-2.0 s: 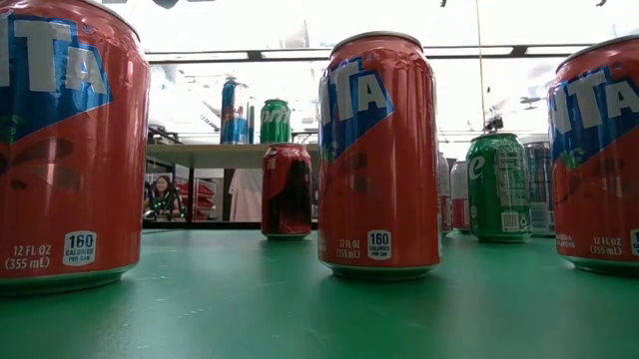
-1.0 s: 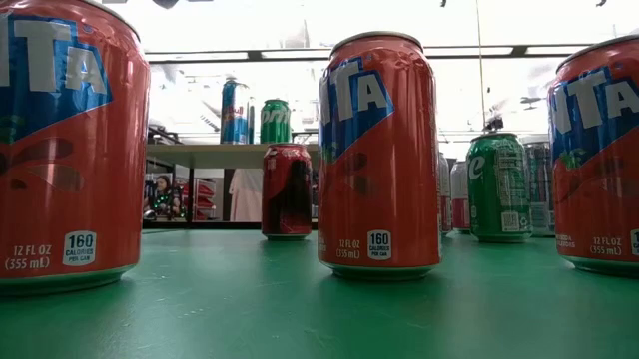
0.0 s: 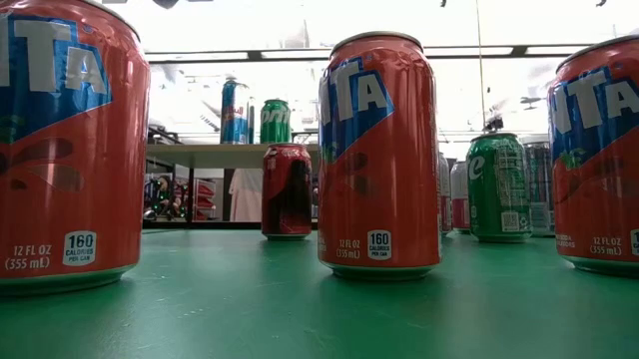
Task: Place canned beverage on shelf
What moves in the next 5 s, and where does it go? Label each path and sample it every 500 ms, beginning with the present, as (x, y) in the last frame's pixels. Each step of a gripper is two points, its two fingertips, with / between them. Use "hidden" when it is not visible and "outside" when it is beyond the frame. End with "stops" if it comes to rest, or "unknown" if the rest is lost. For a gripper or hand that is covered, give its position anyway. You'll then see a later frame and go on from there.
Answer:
silver and pink beverage can: hidden hidden (504, 14) (423, 24) (342, 35) (318, 8) (307, 18) (303, 31) (303, 33) (290, 23) (287, 20)
robot's left gripper: outside outside outside outside outside outside (288, 9)/(296, 13) (293, 29)/(303, 37) (293, 31)/(302, 36) (296, 38)/(310, 45) (297, 40)/(307, 47)
robot's right gripper: outside outside outside outside/(390, 2) (346, 3)/(358, 28) outside/(335, 2) outside/(324, 15) outside/(319, 23) outside/(318, 23) outside/(306, 10) outside/(306, 11)

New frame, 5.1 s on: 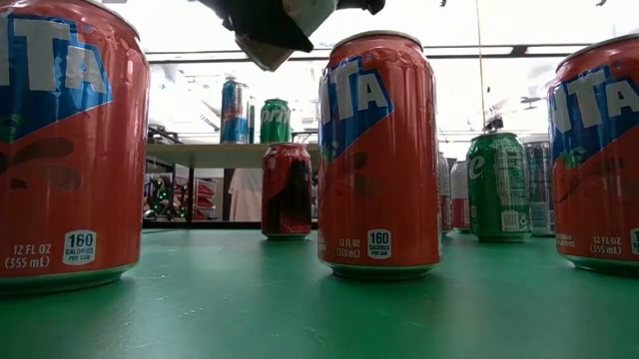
silver and pink beverage can: (288, 20) (275, 10) (213, 0) (186, 0) (188, 0) (189, 0) (196, 0) (209, 22) (221, 45) (228, 66) (231, 86)
robot's left gripper: (297, 40)/(308, 47) (288, 30)/(297, 32) outside outside outside outside outside outside (164, 6)/(180, 3) (143, 17)/(158, 13) (140, 18)/(155, 14)
robot's right gripper: outside/(305, 10) outside outside outside outside outside outside outside outside/(236, 12) (197, 55)/(221, 71) (202, 75)/(227, 88)

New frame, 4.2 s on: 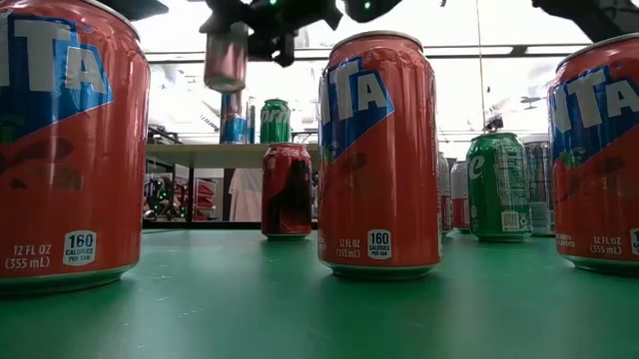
silver and pink beverage can: (227, 54) (229, 74) (232, 94) (235, 107) (237, 109) (238, 109) (239, 109) (239, 109) (239, 109) (236, 108) (231, 108)
robot's left gripper: (153, 13)/(170, 11) (140, 18)/(155, 13) stops
robot's right gripper: (205, 28)/(229, 45) (198, 60)/(222, 76) (204, 79)/(230, 91) (214, 87)/(241, 98) (217, 92)/(247, 103) (218, 89)/(248, 100) (221, 67)/(251, 80) (226, 42)/(255, 56) (267, 68)/(286, 72) (274, 100)/(274, 100) (253, 99)/(253, 99)

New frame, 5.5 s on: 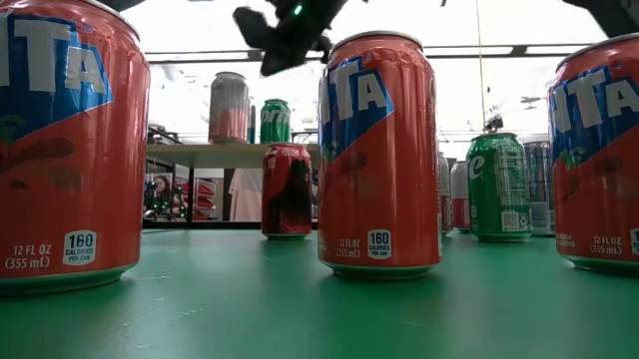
silver and pink beverage can: (229, 108) (229, 108) (229, 108) (229, 108) (230, 108) (232, 109) (235, 109) (236, 108) (235, 107) (224, 97) (203, 93)
robot's left gripper: outside (198, 18)/(214, 8) (218, 38)/(240, 30) (209, 56)/(240, 57) (215, 80)/(247, 85) (208, 95)/(244, 100) (217, 107)/(253, 110) (222, 112)/(258, 116) (226, 112)/(255, 115) (211, 94)/(241, 100) (190, 92)/(218, 92)
robot's right gripper: (264, 73)/(265, 74) (301, 14)/(301, 14) (306, 15)/(306, 15) (314, 13)/(314, 13) (316, 17)/(316, 17) (316, 17)/(316, 17) (316, 17)/(316, 17) (310, 19)/(310, 19) (311, 21)/(311, 21) (314, 25)/(314, 25) (315, 26)/(315, 26)

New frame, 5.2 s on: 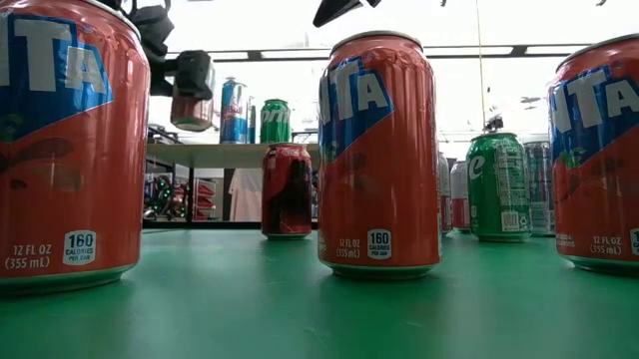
silver and pink beverage can: (194, 94) (187, 107) stops
robot's left gripper: (182, 92)/(209, 93) (175, 109)/(203, 112) (174, 113)/(202, 116) (172, 111)/(205, 114) (174, 86)/(207, 90) (183, 45)/(208, 53) (183, 43)/(191, 47) (183, 64)/(183, 64) (182, 71)/(182, 71) (185, 76)/(185, 76) (184, 77)/(184, 77)
robot's right gripper: (315, 26)/(315, 26) (314, 26)/(314, 26) (314, 25)/(314, 25) (313, 24)/(313, 24) (313, 24)/(313, 24) (322, 25)/(322, 25) (361, 4)/(361, 4) outside outside outside outside

